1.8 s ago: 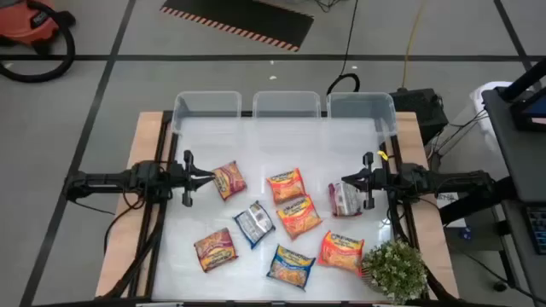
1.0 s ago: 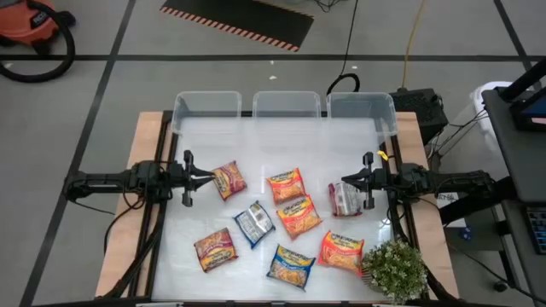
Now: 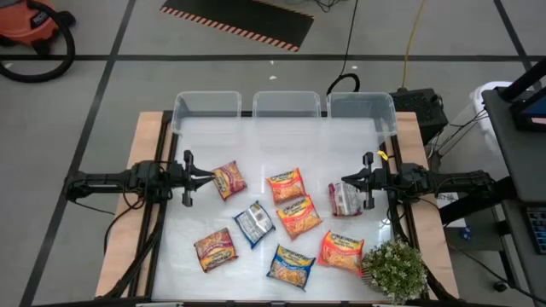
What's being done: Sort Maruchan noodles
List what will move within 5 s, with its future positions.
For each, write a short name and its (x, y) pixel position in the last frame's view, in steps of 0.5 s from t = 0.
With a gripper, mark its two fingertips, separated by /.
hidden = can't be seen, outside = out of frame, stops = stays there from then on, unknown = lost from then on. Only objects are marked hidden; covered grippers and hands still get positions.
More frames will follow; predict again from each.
robot's right gripper: (341, 181)/(341, 181) (341, 181)/(341, 181) (341, 181)/(341, 181) (341, 181)/(341, 181) (341, 181)/(341, 181) (341, 181)/(341, 181) (341, 181)/(341, 181) (341, 181)/(341, 181) (341, 179)/(341, 179) (348, 168)/(348, 168) (347, 156)/(347, 156)

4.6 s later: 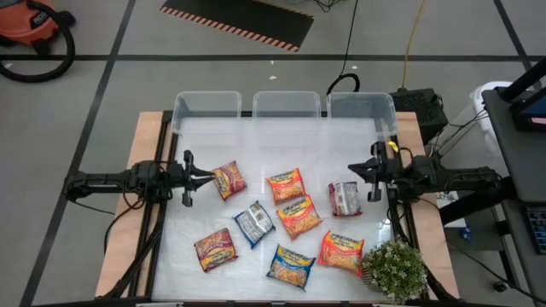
robot's left gripper: (215, 175)/(215, 179) (215, 175)/(215, 179) (215, 175)/(215, 179) (213, 172)/(213, 175) (205, 159)/(205, 163) (214, 144)/(214, 148) (233, 161)/(233, 164) (247, 182)/(248, 186) (253, 187)/(254, 190) (253, 184)/(254, 187) (254, 181)/(254, 185)
robot's right gripper: (348, 167)/(348, 167) (347, 152)/(347, 152) (338, 140)/(338, 140) (322, 144)/(322, 144) (324, 169)/(324, 169) (329, 190)/(330, 189) (348, 215)/(353, 209) (360, 220)/(368, 211) (355, 219)/(362, 210) (356, 214)/(358, 212) (341, 219)/(341, 219)

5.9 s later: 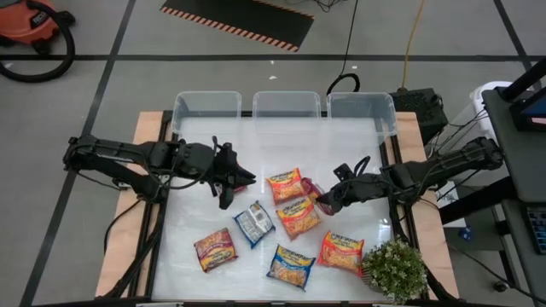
maroon noodle packet: (317, 196) (318, 187) (319, 178) (319, 169) (308, 168) (297, 165) (287, 156) (277, 146) (251, 121) (221, 105) (210, 107)
robot's left gripper: (256, 176)/(256, 180) (260, 166)/(261, 177) (267, 152)/(271, 165) (292, 154)/(294, 169) (298, 150)/(299, 166) (299, 159)/(295, 176) (298, 163)/(296, 171) (281, 145)/(280, 153) (250, 116)/(254, 122) (216, 101)/(223, 103) (212, 101)/(218, 100)
robot's right gripper: (317, 198)/(317, 198) (314, 186)/(314, 186) (317, 169)/(317, 169) (324, 167)/(324, 167) (314, 164)/(314, 164) (300, 160)/(300, 160) (298, 152)/(298, 152) (314, 135)/(313, 130) (346, 142)/(347, 136) (342, 138)/(343, 133) (314, 131)/(316, 128)

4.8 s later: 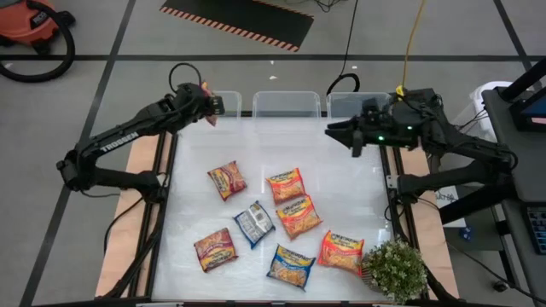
maroon noodle packet: (206, 104) (214, 111) (216, 119) (225, 123) stops
robot's left gripper: (205, 102)/(213, 101) (213, 112)/(219, 110) (210, 116)/(219, 114) (206, 107)/(216, 105) (209, 112)/(216, 113) (223, 140)/(228, 143) (233, 164)/(238, 170) (232, 166)/(237, 173) (232, 169)/(237, 176) (233, 169)/(238, 174) (232, 166)/(238, 169)
robot's right gripper: (325, 131)/(327, 127) (302, 138)/(305, 135) (296, 136)/(298, 133) (296, 138)/(298, 135) (303, 157)/(305, 153) (318, 184)/(319, 177) (303, 189)/(306, 186) (300, 185)/(306, 184) (300, 179)/(307, 178) (304, 181)/(309, 181) (304, 182)/(307, 182)

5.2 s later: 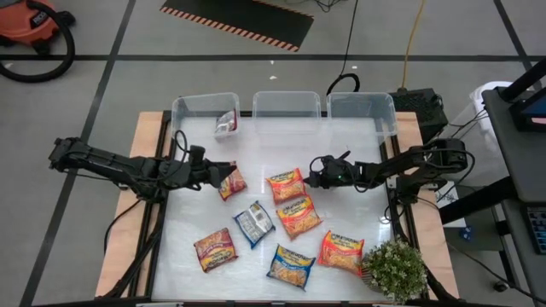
orange noodle packet: (287, 186) (279, 188) (277, 188) (277, 189) (277, 190) (276, 191) (273, 188) (282, 163) (303, 139) (332, 116) (340, 110)
robot's left gripper: (231, 163)/(237, 166) (230, 161)/(236, 164) (230, 163)/(237, 168) (229, 164)/(236, 169) (228, 168)/(235, 174) stops
robot's right gripper: (303, 180)/(307, 181) (292, 186)/(296, 186) (294, 187)/(294, 187) (293, 185)/(294, 185) (289, 180)/(296, 180) (287, 183)/(291, 183) (282, 178)/(282, 178) (284, 157)/(284, 157) (309, 133)/(309, 133) (340, 107)/(340, 107) (346, 102)/(346, 102)

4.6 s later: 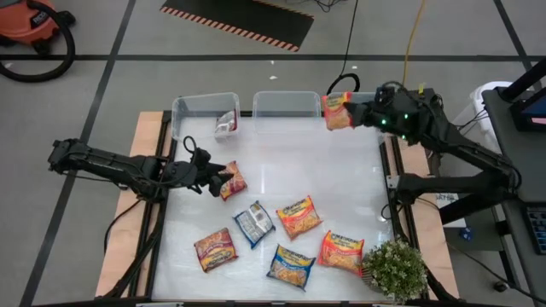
orange noodle packet: (339, 111) (340, 109) (343, 115) (346, 121) (350, 122) stops
robot's left gripper: (227, 167)/(234, 175) (227, 171)/(234, 177) (232, 179)/(240, 182) (242, 180)/(250, 183) (242, 185)/(250, 189) (224, 196)/(234, 200) (210, 200)/(222, 202) (221, 201)/(231, 203) (226, 196)/(235, 198) (230, 198)/(230, 198) (229, 200)/(229, 200)
robot's right gripper: (344, 103)/(344, 103) (345, 101)/(345, 101) (349, 98)/(349, 98) (349, 113)/(349, 113) (349, 113)/(355, 114) (348, 108)/(351, 110) (335, 123)/(338, 125) (324, 129)/(328, 130) (322, 131)/(327, 131) (322, 133)/(326, 133) (320, 138)/(323, 138)

